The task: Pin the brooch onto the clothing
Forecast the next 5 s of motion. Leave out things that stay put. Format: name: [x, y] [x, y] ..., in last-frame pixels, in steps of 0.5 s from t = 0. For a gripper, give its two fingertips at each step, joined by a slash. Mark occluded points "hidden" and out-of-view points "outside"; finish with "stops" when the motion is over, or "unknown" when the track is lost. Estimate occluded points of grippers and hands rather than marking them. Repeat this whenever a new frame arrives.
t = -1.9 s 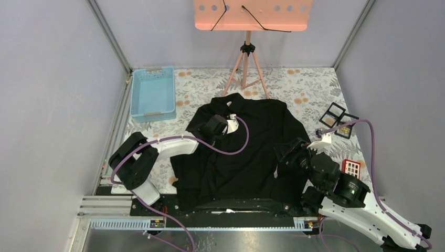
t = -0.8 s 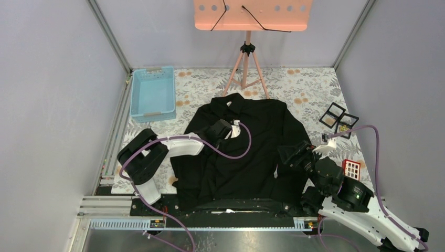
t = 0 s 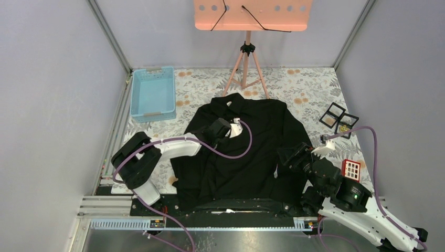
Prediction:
round gold brooch: hidden hidden [207, 123] [207, 128] [209, 132] hidden hidden hidden hidden hidden hidden
robot's left gripper: [211, 132]/[212, 132] [213, 130]/[213, 130] [207, 122]/[207, 122] [206, 127]/[207, 127] [210, 131]/[210, 132] [212, 134]/[212, 134] [216, 128]/[216, 128] [220, 128]/[220, 129] [225, 132]/[225, 132] [231, 141]/[231, 141] [237, 150]/[237, 150]

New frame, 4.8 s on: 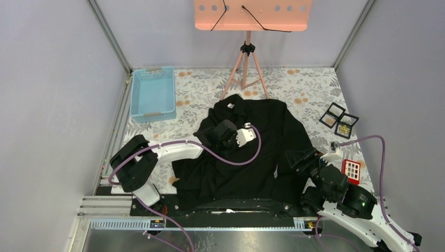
round gold brooch: hidden hidden hidden [248, 148] [246, 147] [243, 145] [242, 143] [241, 144] [242, 143] [243, 142] [242, 139]
robot's left gripper: [234, 147]/[235, 147] [240, 154]/[240, 154] [244, 159]/[244, 159] [248, 154]/[248, 155] [243, 147]/[243, 147] [241, 146]/[241, 146] [239, 145]/[239, 145] [239, 145]/[240, 146] [240, 145]/[240, 145] [241, 144]/[242, 144] [241, 141]/[241, 142]
robot's right gripper: [285, 151]/[294, 155] [285, 151]/[294, 155] [285, 151]/[293, 155] [279, 151]/[288, 155] [266, 149]/[276, 153] [251, 146]/[261, 149] [246, 153]/[256, 151] [241, 153]/[251, 150] [243, 152]/[245, 151] [243, 151]/[243, 151] [241, 151]/[241, 151]

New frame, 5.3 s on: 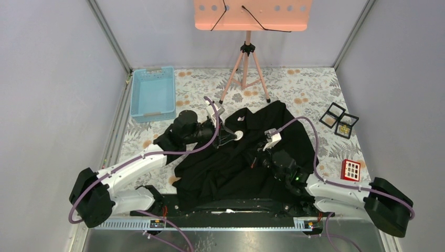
robot's left gripper: [236, 135]/[237, 136] [231, 138]/[232, 138] [232, 150]/[232, 151] [232, 146]/[232, 146] [230, 148]/[230, 148] [230, 147]/[231, 147] [231, 147]/[231, 148] [233, 148]/[234, 148] [237, 151]/[238, 151] [242, 152]/[243, 152] [244, 152]/[245, 152]
robot's right gripper: [242, 151]/[242, 151] [249, 148]/[256, 146] [253, 155]/[264, 157] [248, 153]/[256, 154] [247, 151]/[252, 151] [248, 152]/[251, 152] [251, 153]/[251, 153] [253, 146]/[253, 146] [248, 147]/[248, 147] stops

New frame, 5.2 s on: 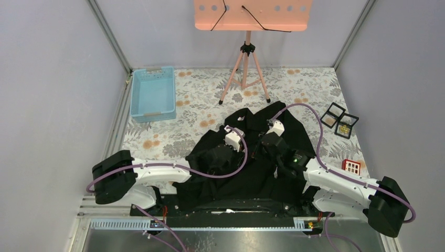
round gold brooch: hidden hidden hidden hidden hidden hidden hidden [253, 157] [255, 160] [257, 163] [258, 167]
robot's left gripper: [244, 152]/[244, 153] [246, 156]/[246, 156] [247, 156]/[248, 157] [247, 155]/[247, 155] [242, 154]/[243, 155] [242, 155]/[242, 155] [246, 156]/[247, 157] [251, 158]/[251, 159] [254, 162]/[254, 162] [256, 164]/[256, 164] [257, 169]/[258, 170]
robot's right gripper: [249, 148]/[249, 148] [250, 148]/[250, 148] [252, 148]/[252, 148] [252, 149]/[253, 149] [254, 153]/[261, 154] [261, 159]/[268, 160] [277, 153]/[287, 155] [281, 153]/[292, 156] [281, 155]/[292, 158] [281, 156]/[292, 159] [275, 160]/[287, 163]

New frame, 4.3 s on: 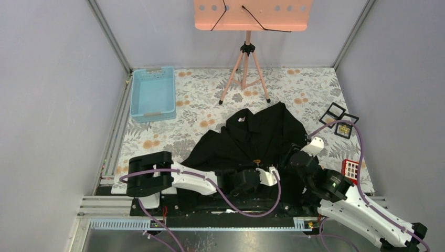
round gold brooch: [257, 162] [258, 166] [259, 170] [260, 170] [260, 170] [260, 170] [259, 170] [259, 171] [258, 172] [260, 174] hidden
robot's left gripper: [255, 163]/[255, 164] [257, 168]/[257, 168] [258, 170]/[258, 171] [259, 170]/[259, 170] [259, 170]/[259, 171] [259, 170]/[259, 171] [259, 170]/[259, 171] [258, 171]/[258, 171] [257, 172]/[257, 172] [258, 175]/[258, 175] [263, 176]/[263, 176]
robot's right gripper: [281, 155]/[292, 158] [279, 158]/[290, 161] [267, 160]/[279, 163] [255, 157]/[265, 158] [256, 161]/[265, 161] [258, 163]/[267, 163] [258, 165]/[261, 165] [259, 165]/[259, 165] [258, 165]/[258, 165] [256, 164]/[256, 164] [254, 163]/[254, 163]

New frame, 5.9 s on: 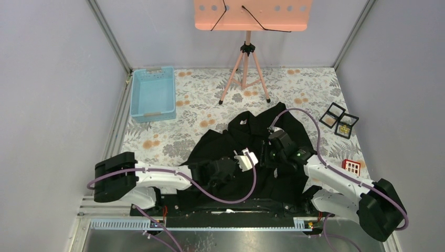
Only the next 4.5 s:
robot's left gripper: [242, 158]/[242, 158] [244, 160]/[244, 160] [250, 168]/[250, 168] [252, 168]/[252, 169] [247, 165]/[247, 165] [247, 157]/[247, 157] [250, 160]/[250, 160] [250, 161]/[250, 162] [250, 159]/[251, 159] [250, 157]/[250, 158]
robot's right gripper: [255, 163]/[262, 163] [258, 163]/[258, 163] [255, 162]/[255, 162] [252, 164]/[252, 164] [253, 160]/[253, 160] [257, 159]/[257, 159] [257, 158]/[257, 158] [255, 160]/[255, 160] stops

